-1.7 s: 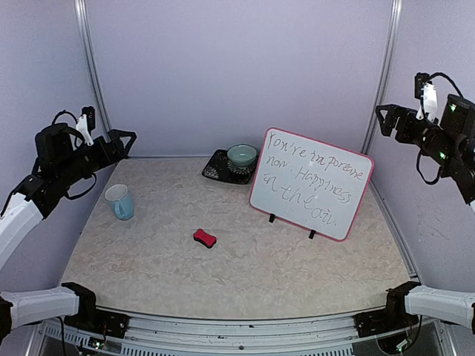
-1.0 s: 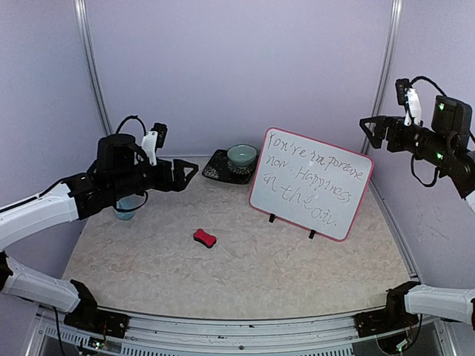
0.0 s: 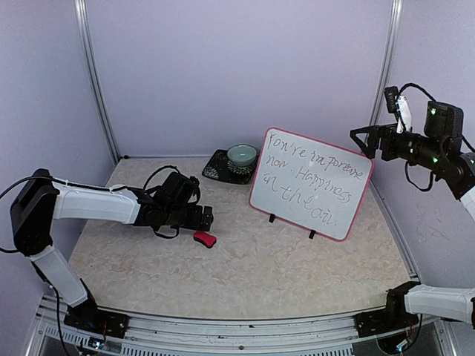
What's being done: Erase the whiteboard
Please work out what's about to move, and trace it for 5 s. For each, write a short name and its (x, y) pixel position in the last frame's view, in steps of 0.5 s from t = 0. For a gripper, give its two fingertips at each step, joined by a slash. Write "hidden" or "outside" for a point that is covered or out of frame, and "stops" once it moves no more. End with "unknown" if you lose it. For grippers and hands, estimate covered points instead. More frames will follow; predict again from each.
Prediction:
red and black eraser: (205, 238) hidden hidden (244, 242) (252, 243) hidden hidden (263, 250) stops
robot's left gripper: (185, 216)/(212, 219) (190, 231)/(216, 233) (206, 239)/(231, 246) (240, 248)/(263, 261) (227, 201)/(253, 209) (240, 227)/(264, 237) (254, 238)/(277, 251) (270, 236)/(293, 249) (249, 194)/(273, 200) (257, 206)/(277, 213) (258, 214)/(275, 220)

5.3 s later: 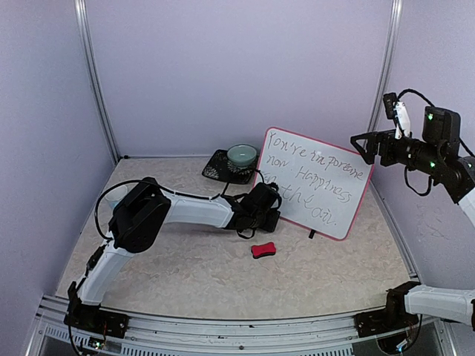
pink-framed whiteboard: (310, 183) (302, 183) (293, 182) (270, 180) (239, 178) (225, 176) stops
robot's left gripper: (261, 214)/(275, 219) (269, 218)/(272, 219) (254, 222)/(257, 222) (238, 225)/(241, 225) (216, 229)/(219, 229) (211, 231)/(214, 230) (205, 237)/(222, 229) (204, 241)/(231, 231) (169, 210)/(200, 198) (148, 195)/(174, 185) (145, 193)/(169, 186)
robot's right gripper: (353, 139)/(377, 135) (353, 139)/(377, 136) (353, 139)/(377, 136) (352, 141)/(375, 139) (346, 143)/(369, 141) (342, 145)/(363, 145) (341, 146)/(362, 145) (328, 157)/(350, 157) (283, 203)/(303, 186) (268, 244)/(275, 217) (256, 252)/(258, 230)

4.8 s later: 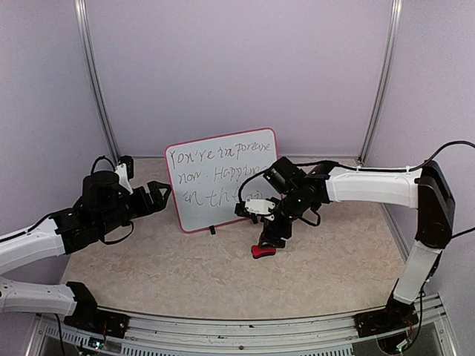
red and black eraser: (263, 250) (263, 250) (263, 250) (263, 250) (263, 250) (262, 250) (255, 235) (244, 201) (242, 188) (238, 171) (222, 166)
robot's left gripper: (145, 195)/(169, 187) (146, 194)/(169, 187) (149, 196)/(171, 189) (149, 196)/(171, 188) (149, 197)/(171, 189) (147, 196)/(168, 187) (141, 189)/(161, 178) (136, 174)/(152, 164) (153, 165)/(161, 159) (162, 153)/(165, 151) (161, 155)/(164, 153)
robot's right gripper: (259, 247)/(263, 222) (254, 256)/(255, 236) (262, 254)/(263, 237) (261, 254)/(263, 238) (263, 256)/(264, 243) (262, 254)/(262, 247) (255, 242)/(256, 236) (243, 202)/(246, 197) (241, 188)/(245, 183) (234, 171)/(238, 165) (208, 164)/(214, 158)

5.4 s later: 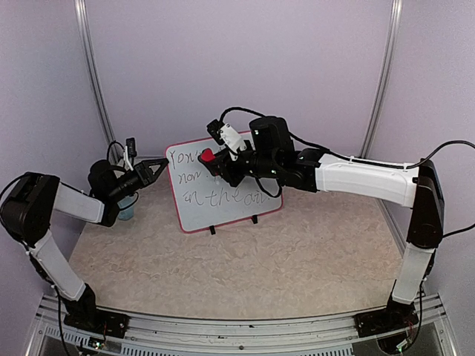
red and black eraser: (210, 162) (210, 165) (207, 170) (203, 174) (199, 179) (197, 181) (197, 178) (197, 176) (195, 178) (191, 181) (189, 183)
pink-framed whiteboard: (225, 179) (226, 180) (229, 185) stops
robot's left gripper: (163, 162)/(166, 160) (167, 166)/(167, 165) (180, 184)/(180, 184) (178, 194)/(181, 193) (163, 186)/(169, 183) (166, 165)/(176, 161) (169, 166)/(181, 161) (167, 162)/(180, 156) (168, 165)/(179, 159) (169, 169)/(179, 163) (174, 172)/(179, 168)
robot's right gripper: (208, 165)/(214, 159) (209, 168)/(215, 162) (205, 173)/(211, 167) (208, 175)/(214, 169) (198, 181)/(204, 175) (194, 185)/(201, 179) (197, 183)/(203, 177) (195, 179)/(203, 173) (193, 184)/(200, 179) (190, 184)/(195, 181) (188, 185)/(192, 181)

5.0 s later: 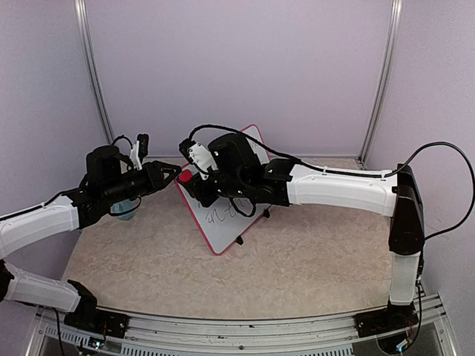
red and black eraser: (189, 183) (193, 191) (192, 185) (194, 187) (195, 187) (194, 185) (200, 198) (197, 192) (198, 191) (200, 192) (198, 184)
robot's right gripper: (188, 185)/(192, 181) (193, 196)/(198, 192) (190, 185)/(195, 181) (190, 183)/(194, 180) (197, 196)/(201, 192) (193, 183)/(197, 180) (202, 204)/(206, 201) (195, 187)/(199, 184) (197, 188)/(201, 185) (206, 202)/(209, 199) (199, 178)/(203, 176)

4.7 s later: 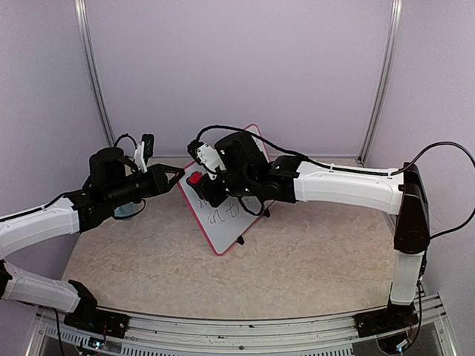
red and black eraser: (197, 185) (199, 184) (201, 183) (199, 177) (210, 194) (200, 180) (212, 192) (205, 180) (210, 188) (205, 175) (210, 181)
robot's right gripper: (199, 185)/(203, 182) (200, 182)/(204, 180) (206, 193)/(209, 190) (199, 176)/(203, 173) (210, 196)/(213, 193) (200, 177)/(203, 175) (215, 195)/(218, 192) (204, 176)/(208, 174) (213, 189)/(216, 187) (206, 175)/(209, 173) (208, 177)/(211, 175)

